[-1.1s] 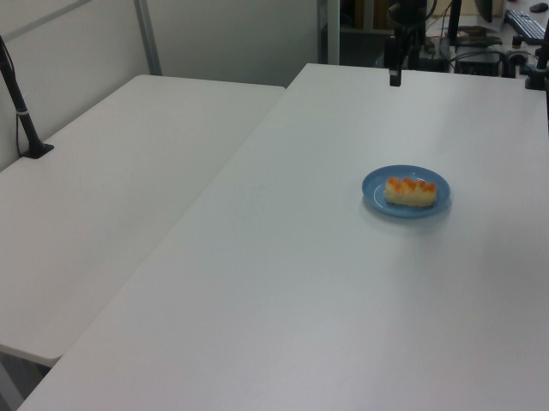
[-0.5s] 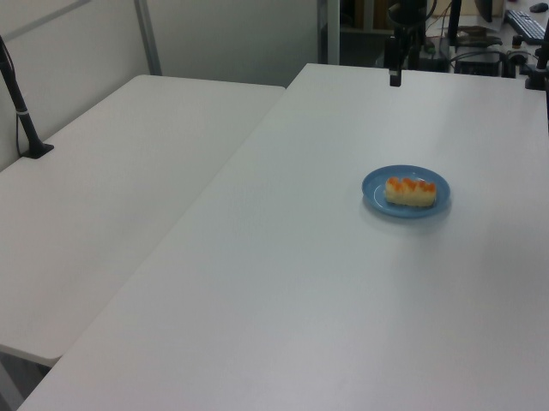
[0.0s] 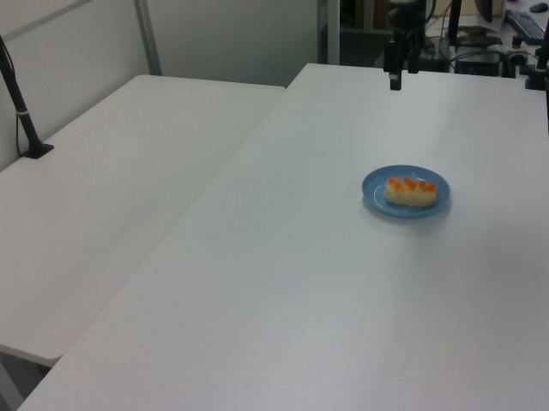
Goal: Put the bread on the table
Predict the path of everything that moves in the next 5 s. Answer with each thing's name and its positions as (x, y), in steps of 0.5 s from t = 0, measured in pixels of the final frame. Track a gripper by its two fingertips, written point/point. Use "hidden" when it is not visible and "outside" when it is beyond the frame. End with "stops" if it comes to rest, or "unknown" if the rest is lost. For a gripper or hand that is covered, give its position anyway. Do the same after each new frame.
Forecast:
bread roll: (410, 193) (410, 193) (410, 193) (410, 193) (412, 179) (425, 116) (435, 101) (426, 132) stops
gripper: (413, 75)/(397, 91) (413, 110)/(400, 128) (399, 159)/(389, 181) (405, 179)/(399, 201) (404, 183)/(401, 192) (420, 112)/(418, 120) (429, 100)/(428, 109) (426, 124)/(421, 143) (417, 96)/(407, 114) (417, 56)/(409, 72) unknown

